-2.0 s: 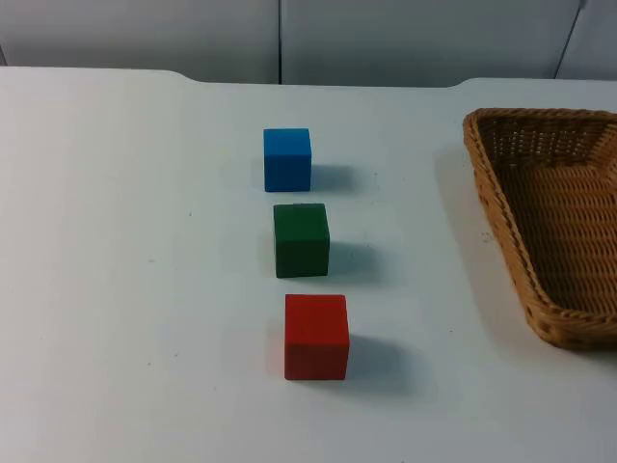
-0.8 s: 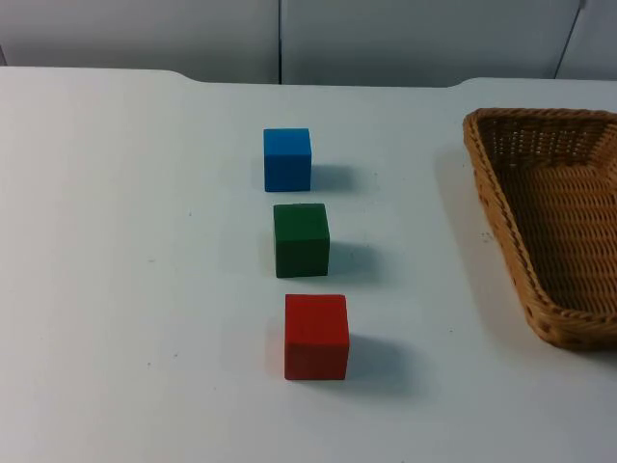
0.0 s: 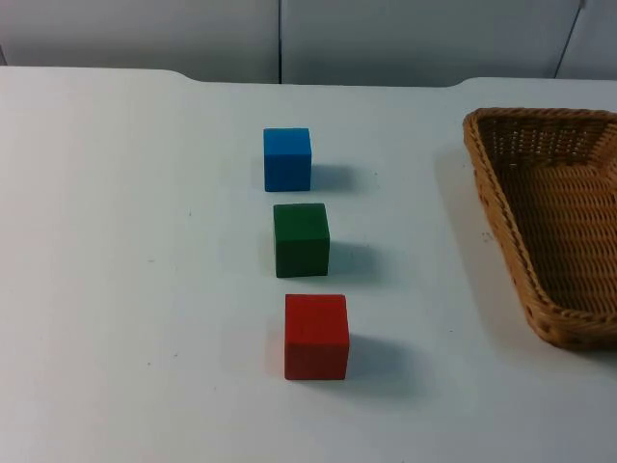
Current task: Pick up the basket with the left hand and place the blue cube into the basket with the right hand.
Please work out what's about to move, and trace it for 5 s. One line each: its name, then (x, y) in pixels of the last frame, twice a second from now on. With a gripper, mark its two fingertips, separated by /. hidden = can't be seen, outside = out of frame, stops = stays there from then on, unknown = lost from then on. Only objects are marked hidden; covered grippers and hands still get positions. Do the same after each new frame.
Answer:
wicker basket: (571, 226) (571, 226) (571, 226) (571, 226) (571, 226) (571, 226) (571, 226) (579, 230) (586, 234) (590, 235) (569, 136)
robot's left gripper: outside (171, 23)/outside (360, 95)/(449, 73) (451, 167)/(540, 154) (460, 206)/(549, 197) (496, 216)/(587, 210) (497, 243)/(586, 241) (498, 253)/(568, 250) (513, 255)/(547, 253) (532, 245)/(543, 243) (493, 146)/(504, 142)

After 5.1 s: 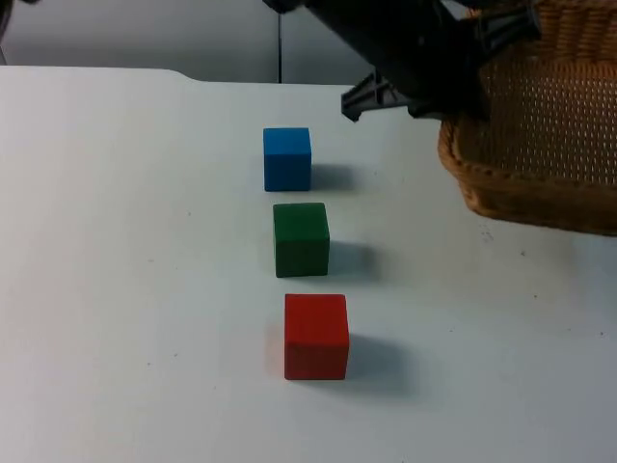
wicker basket: (564, 111) (519, 75) (466, 83) (337, 113) (189, 148) (72, 175) (73, 172) (72, 168) stops
robot's left gripper: (483, 123)/(494, 118) (418, 62)/(429, 57) (380, 68)/(391, 63) (198, 115)/(209, 110) (17, 155)/(29, 150) outside outside outside stops

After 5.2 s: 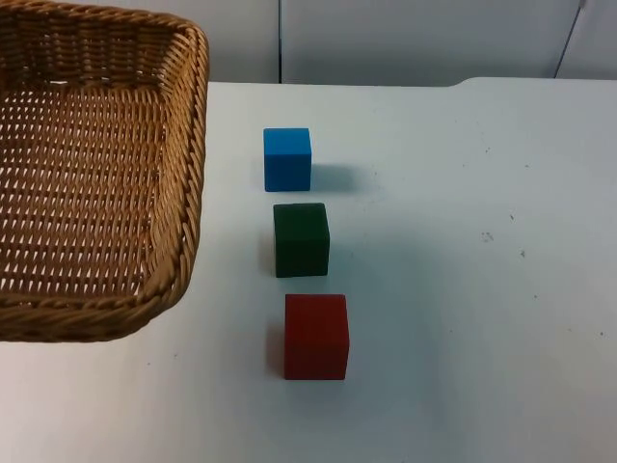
blue cube: (287, 159) (287, 159) (287, 159) (287, 159) (287, 159) (287, 159) (287, 159) (290, 158) (295, 107) hidden hidden
robot's right gripper: outside outside (273, 22)/(364, 32) (256, 98)/(339, 108) (259, 133)/(336, 145) (256, 128)/(328, 141) (257, 140)/(323, 151) (262, 156)/(310, 164) (266, 151)/(309, 157) outside outside

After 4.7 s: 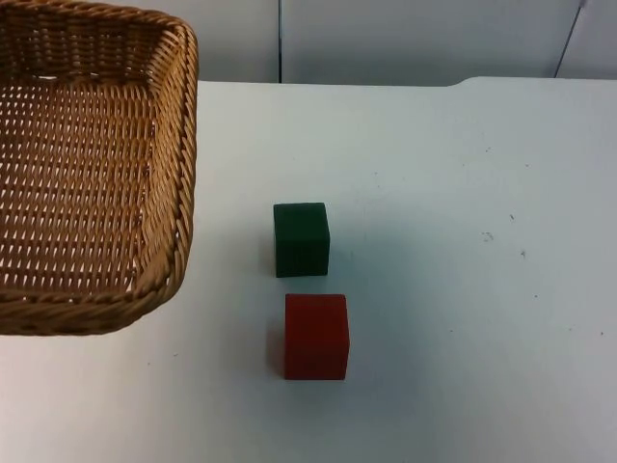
wicker basket: (60, 165) (60, 164) (62, 170) (64, 174) (66, 178) (65, 177) (65, 175) (64, 175) (63, 174) (60, 181) (56, 211)
blue cube: hidden hidden (44, 123) (51, 142) (57, 154) (60, 155) (62, 154) (61, 154) (59, 153) (57, 162) (53, 194)
robot's right gripper: outside outside outside/(68, 95) outside/(61, 102) outside/(80, 106) (47, 16)/outside outside outside outside outside outside

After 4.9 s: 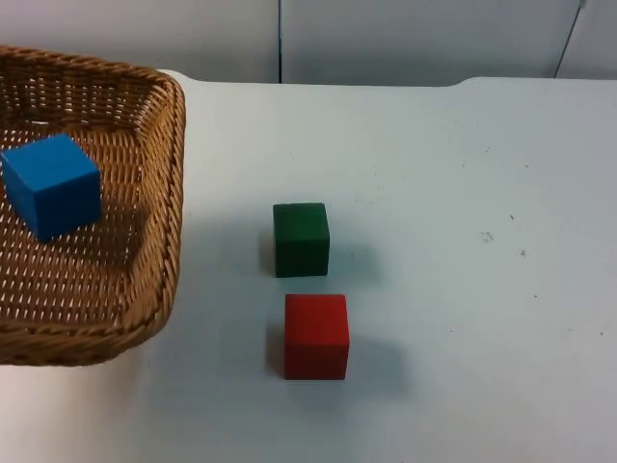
wicker basket: (56, 205) (58, 237) (68, 250) (79, 262) stops
blue cube: (51, 187) (60, 222) (71, 234) (82, 246) stops
robot's left gripper: outside outside outside outside/(1, 261) outside outside outside stops

